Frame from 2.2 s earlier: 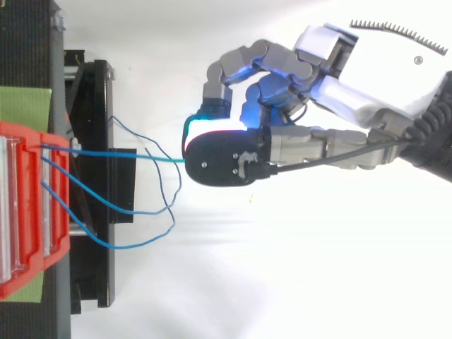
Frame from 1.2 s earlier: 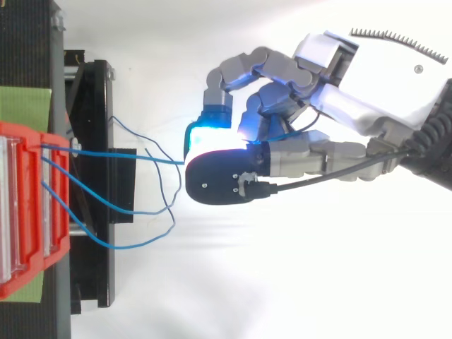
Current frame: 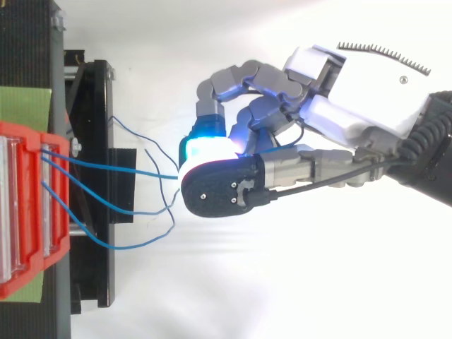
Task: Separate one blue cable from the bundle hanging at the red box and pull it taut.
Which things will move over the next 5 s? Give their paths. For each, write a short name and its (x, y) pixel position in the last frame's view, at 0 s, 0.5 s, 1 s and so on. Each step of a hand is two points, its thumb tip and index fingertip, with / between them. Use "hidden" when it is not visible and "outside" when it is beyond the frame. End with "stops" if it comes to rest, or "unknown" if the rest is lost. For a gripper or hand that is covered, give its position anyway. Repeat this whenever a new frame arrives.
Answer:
blue cable: (175, 175) (175, 171) (175, 169) (175, 172) (175, 180) (175, 188) (175, 192) stops
robot hand: (188, 186)/(194, 177) (185, 179)/(187, 174) (185, 176)/(185, 173) (187, 179)/(186, 176) (190, 189)/(187, 185) (192, 199)/(188, 195) (193, 203)/(190, 198) stops

